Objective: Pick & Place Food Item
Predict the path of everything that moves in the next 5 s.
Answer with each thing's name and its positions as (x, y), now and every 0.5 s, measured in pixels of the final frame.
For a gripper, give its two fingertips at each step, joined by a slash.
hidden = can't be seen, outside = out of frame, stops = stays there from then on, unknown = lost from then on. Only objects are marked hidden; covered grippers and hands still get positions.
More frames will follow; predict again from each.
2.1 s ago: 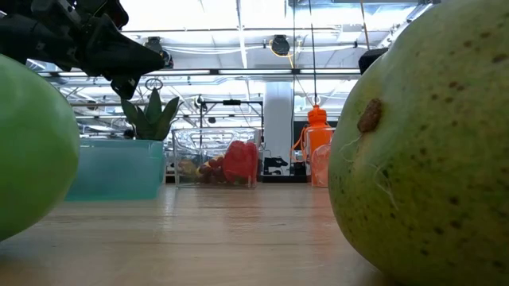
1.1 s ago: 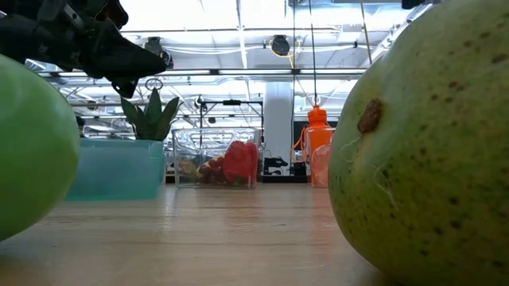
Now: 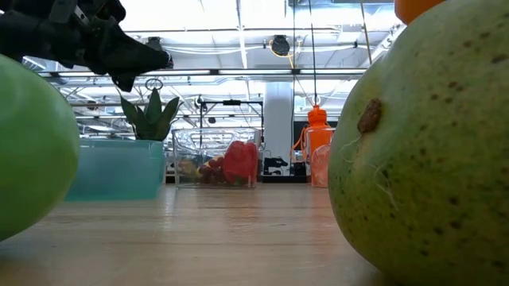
orange: (427, 2) (425, 22) (415, 17) (405, 13) (395, 8) (321, 21) (268, 43) (247, 79) (226, 115) (223, 114) (221, 120)
robot's left gripper: (169, 60)/(168, 56) (162, 65)/(161, 62) (165, 66)/(165, 63) (167, 67)/(167, 65) (169, 71)/(169, 68) (170, 66)/(170, 63) (171, 60)/(171, 57) stops
robot's right gripper: outside/(402, 14) (442, 5)/(400, 35) (432, 9)/(393, 38) outside/(386, 24) outside/(374, 23) outside/(314, 11) (247, 58)/(254, 67) (222, 115)/(231, 118) (217, 118)/(227, 122) (215, 120)/(225, 117) (215, 123)/(224, 120)

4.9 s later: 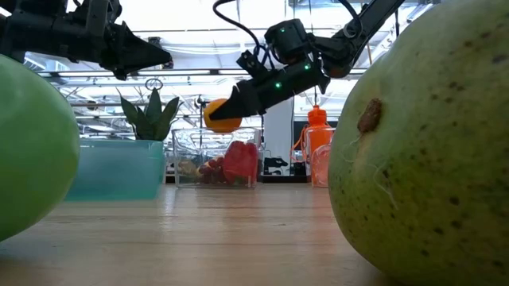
orange: (223, 116) (212, 137) (202, 157) (196, 167) stops
robot's left gripper: (171, 56)/(171, 54) (171, 56)/(171, 54) (171, 56)/(171, 54) (171, 57)/(171, 54) (171, 55)/(171, 52) (170, 61)/(170, 58) (168, 75)/(168, 72) (166, 82)/(166, 79) (167, 82)/(167, 79) (154, 57)/(152, 52) (73, 17)/(66, 10)
robot's right gripper: (214, 122)/(224, 120) (214, 124)/(226, 123) (237, 17)/(242, 34) outside outside (417, 32)/(417, 32) (441, 30)/(441, 30) (442, 27)/(442, 27) (440, 30)/(440, 30) (439, 30)/(439, 30) (441, 3)/(441, 3)

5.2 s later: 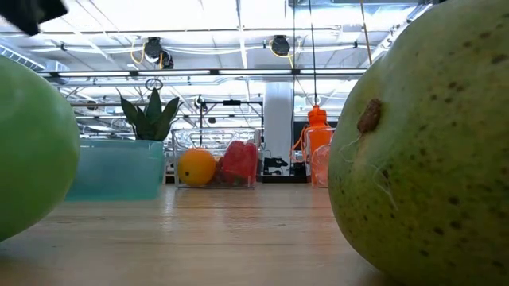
blue tuna can: hidden hidden hidden hidden (46, 184) (94, 183) (155, 182) (179, 182) (179, 182) (184, 182) (198, 182)
robot's left gripper: (34, 30)/(24, 22) outside outside outside outside (156, 166)/(129, 174) (202, 136)/(176, 142) (204, 101)/(183, 103) (150, 13)/outside (120, 126)/(114, 122) (132, 182)/(129, 182)
robot's right gripper: outside outside outside outside outside outside (410, 2)/(410, 2) (409, 5)/(409, 5) (402, 1)/(402, 1) (388, 3)/(388, 3) (389, 3)/(389, 3)

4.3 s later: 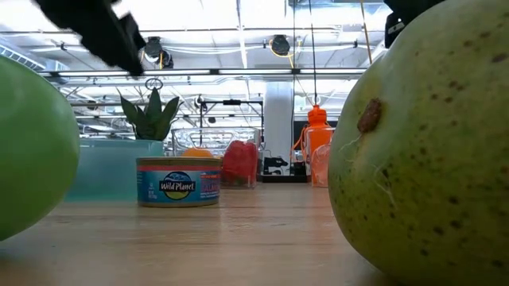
blue tuna can: (179, 182) (193, 182) (220, 182) (289, 182) (349, 182) (357, 182) (357, 182) (357, 182) (357, 182) (347, 182) (343, 182)
robot's left gripper: (143, 72)/(133, 61) (108, 170)/(102, 168) (176, 178)/(174, 177) (244, 181)/(244, 181) (299, 156)/(299, 156) outside (196, 51)/(195, 46) (196, 57)/(195, 53) (195, 52)/(194, 48) (195, 52)/(194, 47) (195, 48)/(194, 44)
robot's right gripper: (386, 8)/(386, 8) (389, 3)/(389, 3) (389, 5)/(389, 5) (389, 7)/(389, 7) (390, 16)/(390, 16) (397, 31)/(397, 31) (354, 67)/(354, 67) (381, 109)/(369, 106) (399, 152)/(381, 146) (405, 195)/(387, 186) (398, 242)/(397, 241)

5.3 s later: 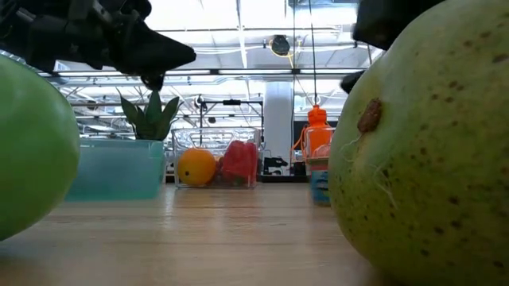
blue tuna can: (351, 181) hidden hidden (339, 155) (329, 154) (322, 155) (267, 114) (147, 62) (81, 92) (73, 118) (75, 133)
robot's left gripper: (196, 53)/(193, 49) (277, 84)/(274, 82) (306, 97)/(293, 101) (304, 96)/(290, 105) (325, 129)/(330, 152) (331, 154)/(335, 172) (294, 123)/(297, 133) (141, 51)/(137, 54) (71, 102)/(61, 114) (60, 124)/(49, 138) (62, 137)/(54, 152)
robot's right gripper: (385, 197)/(385, 197) (385, 161)/(385, 161) (379, 155)/(379, 155) (336, 122)/(336, 122) (313, 124)/(313, 124) (315, 122)/(315, 122) (326, 83)/(314, 97) (389, 41)/(372, 48) (401, 27)/(400, 28) (402, 28)/(402, 28) (403, 21)/(403, 21)

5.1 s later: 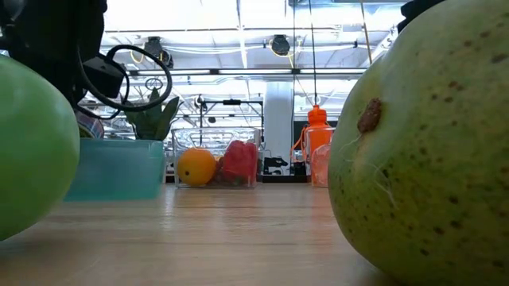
blue tuna can: (76, 133) (73, 132) (73, 130) hidden (64, 127) (60, 138) (67, 142) hidden hidden hidden hidden
teal plastic bin: (105, 170) (105, 170) (103, 170) (100, 170) (99, 170) (95, 170) stops
robot's left gripper: (64, 137)/(56, 151) (56, 151)/(37, 174) (40, 154)/(13, 177) (10, 138)/outside (12, 142)/(3, 158) (14, 153)/outside outside outside (41, 111)/(40, 114) (125, 36)/(126, 33) (151, 37)/(146, 33)
robot's right gripper: (403, 22)/(403, 22) (402, 24)/(402, 24) (402, 24)/(402, 24) (402, 25)/(402, 25) (402, 25)/(402, 25) (400, 33)/(400, 33) (400, 31)/(400, 31) (400, 31)/(400, 31) (400, 31)/(400, 31) (400, 31)/(400, 31) (398, 20)/(398, 20)

